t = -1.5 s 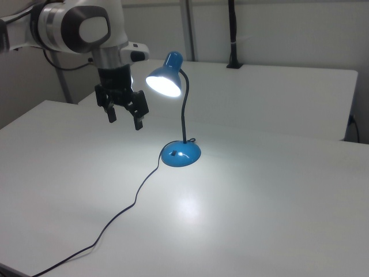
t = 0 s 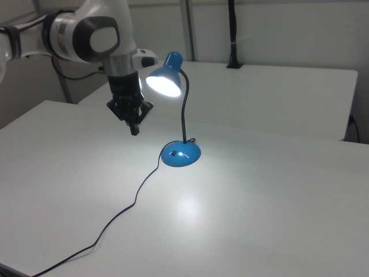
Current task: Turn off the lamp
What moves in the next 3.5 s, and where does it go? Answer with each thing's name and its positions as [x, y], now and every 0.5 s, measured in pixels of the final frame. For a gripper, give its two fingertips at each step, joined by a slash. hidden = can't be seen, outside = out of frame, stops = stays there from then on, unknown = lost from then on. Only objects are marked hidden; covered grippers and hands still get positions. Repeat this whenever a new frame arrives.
gripper: [137, 134]/[137, 134] [161, 142]/[161, 142] [171, 147]/[170, 147] [172, 150]/[172, 150] [172, 155]/[172, 155] [172, 155]/[172, 155] [172, 156]/[171, 156] [169, 157]/[168, 157]

